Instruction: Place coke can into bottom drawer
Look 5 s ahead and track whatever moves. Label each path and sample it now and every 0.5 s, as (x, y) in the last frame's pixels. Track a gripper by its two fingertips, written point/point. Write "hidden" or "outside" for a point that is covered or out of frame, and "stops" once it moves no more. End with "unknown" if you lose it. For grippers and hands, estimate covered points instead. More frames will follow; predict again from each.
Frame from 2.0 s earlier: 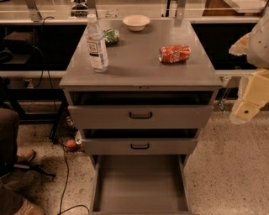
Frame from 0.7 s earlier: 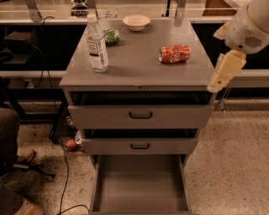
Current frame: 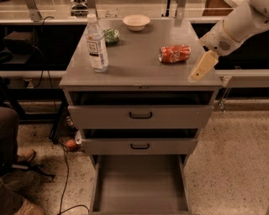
red coke can: (174, 54) (174, 54) (174, 54) (174, 54) (174, 54) (174, 54) (174, 54) (173, 55) (174, 54) (176, 51) (178, 49)
robot gripper: (191, 80)/(196, 41) (189, 79)/(195, 41) (188, 75)/(195, 35) (186, 70)/(194, 30) (182, 69)/(188, 30) (179, 69)/(184, 30) (177, 69)/(181, 32) (174, 65)/(178, 42) (174, 62)/(177, 44) (176, 59)/(178, 42) (178, 57)/(179, 40)

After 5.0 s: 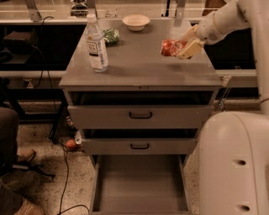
red coke can: (178, 49) (190, 46) (190, 52) (190, 63) (199, 81) (207, 104) (214, 136) (212, 143) (208, 149) (191, 168) (165, 185)
robot gripper: (178, 57)/(179, 40) (191, 56)/(191, 38) (191, 62)/(191, 43) (192, 72)/(191, 53) (204, 90)/(200, 71) (212, 113)/(209, 93) (217, 145)/(216, 125) (213, 152)/(212, 132) (209, 157)/(208, 139) (192, 176)/(193, 159) (165, 193)/(168, 178)

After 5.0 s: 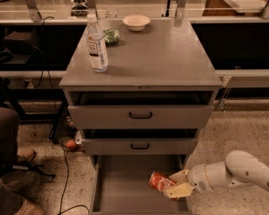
red coke can: (165, 185) (160, 184) (154, 184) (147, 184) (138, 185) (128, 187) (120, 185) (117, 183) (115, 181) (118, 183) (121, 185)
robot gripper: (165, 193)/(168, 178) (159, 192)/(163, 178) (154, 191)/(158, 178) (147, 190)/(152, 178) (137, 192)/(142, 180) (127, 193)/(133, 181) (119, 191)/(124, 180) (116, 189)/(122, 178) (114, 187)/(119, 176) (114, 190)/(123, 173) (115, 192)/(127, 170)

